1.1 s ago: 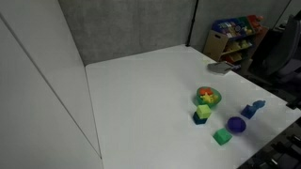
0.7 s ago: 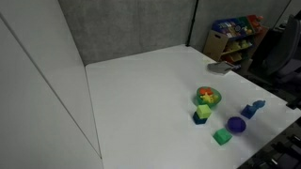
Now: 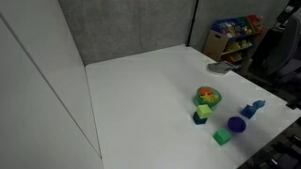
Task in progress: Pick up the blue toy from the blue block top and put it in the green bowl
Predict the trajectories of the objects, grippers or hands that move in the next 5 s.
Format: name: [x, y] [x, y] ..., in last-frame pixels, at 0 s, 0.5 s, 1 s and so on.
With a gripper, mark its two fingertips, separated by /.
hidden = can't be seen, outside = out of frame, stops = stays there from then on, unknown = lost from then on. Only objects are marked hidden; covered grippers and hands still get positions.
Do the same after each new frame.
gripper: [282, 24]/[281, 22] [264, 37]/[256, 37] [266, 55]/[254, 57] [275, 73]/[262, 76] [271, 90]/[258, 94] [271, 97]/[255, 100] [274, 100]/[256, 98] [275, 100]/[256, 98] [271, 102]/[253, 99] [268, 107]/[253, 104] [262, 105]/[254, 103]

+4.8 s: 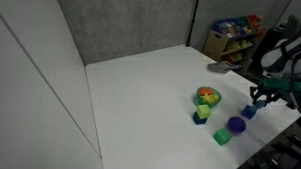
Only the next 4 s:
blue toy figure: [258, 105] [246, 96] [233, 87] [224, 84] [222, 84] [213, 88] stops
gripper: [264, 107]/[254, 105] [255, 98]/[249, 97] [237, 88]/[232, 87] [228, 83]/[223, 83] [225, 84]/[220, 85] [226, 82]/[214, 86] [227, 81]/[214, 86] [244, 74]/[232, 80] [272, 66]/[259, 72]

